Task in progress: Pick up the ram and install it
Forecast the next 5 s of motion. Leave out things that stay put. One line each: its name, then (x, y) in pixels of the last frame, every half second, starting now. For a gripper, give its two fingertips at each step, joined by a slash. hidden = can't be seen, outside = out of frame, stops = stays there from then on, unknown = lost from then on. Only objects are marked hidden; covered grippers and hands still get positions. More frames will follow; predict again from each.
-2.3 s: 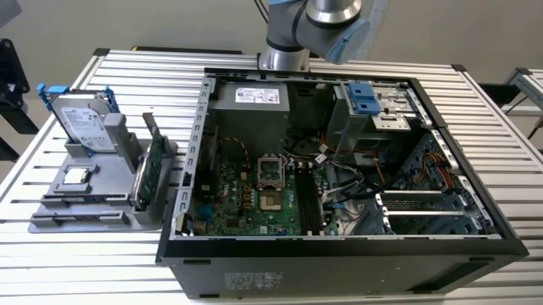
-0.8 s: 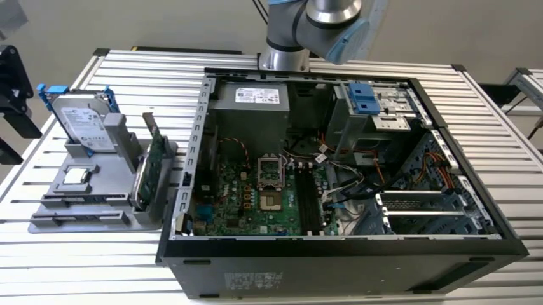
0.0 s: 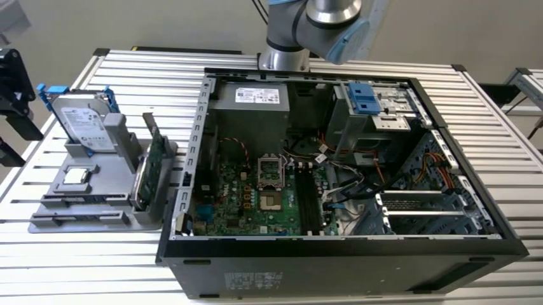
gripper: outside/(35, 119) outside/(36, 120) outside/(38, 121) outside/(39, 123) (1, 178)/(40, 124) (2, 180)/(41, 126) (4, 181)/(42, 127) (6, 182)/(44, 129) (7, 184)/(45, 130) (9, 186)/(46, 132) (11, 187)/(47, 133)

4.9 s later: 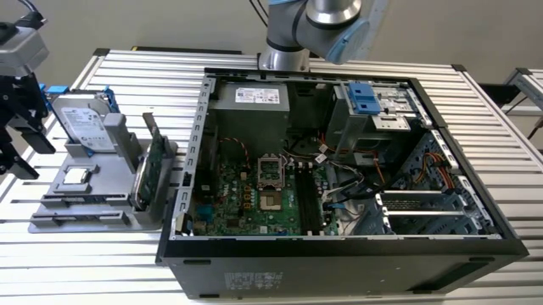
gripper: (10, 187)/(47, 133) (12, 188)/(48, 135) (14, 190)/(50, 137) (16, 192)/(51, 139) (18, 193)/(52, 140) (19, 195)/(53, 142) (20, 195)/(54, 143) (21, 196)/(55, 143) (22, 197)/(55, 144) stops

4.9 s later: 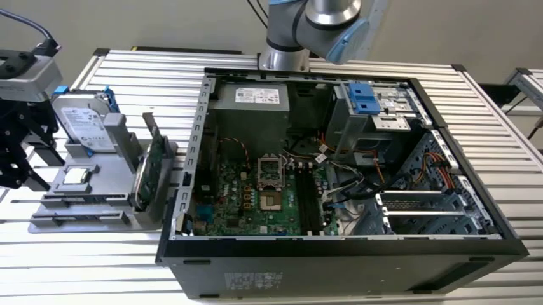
gripper: (24, 199)/(57, 147) (25, 200)/(58, 148) (27, 202)/(59, 150) (29, 203)/(60, 151) (30, 205)/(61, 153) (31, 206)/(62, 154) (32, 207)/(63, 155) (33, 208)/(64, 156) (34, 209)/(64, 157) stops

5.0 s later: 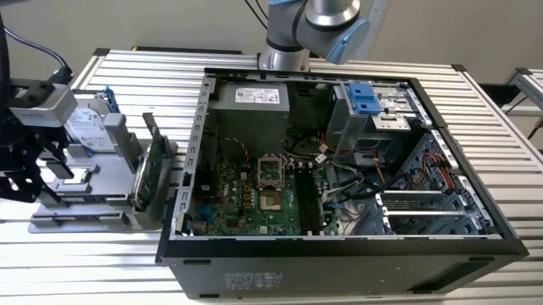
gripper: (37, 212)/(66, 161) (38, 213)/(67, 162) (38, 214)/(67, 163) (39, 215)/(67, 164) (39, 215)/(68, 165) (40, 216)/(68, 165) (40, 217)/(68, 166) (40, 217)/(69, 167) (41, 219)/(69, 168) stops

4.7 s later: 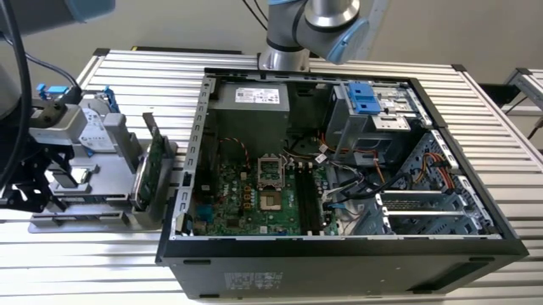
gripper: (43, 221)/(71, 171) (45, 222)/(72, 172) (47, 224)/(72, 174) (49, 225)/(74, 176) (51, 227)/(75, 178) (53, 229)/(76, 180) (55, 230)/(77, 181) (56, 231)/(78, 183) (58, 233)/(79, 184) stops

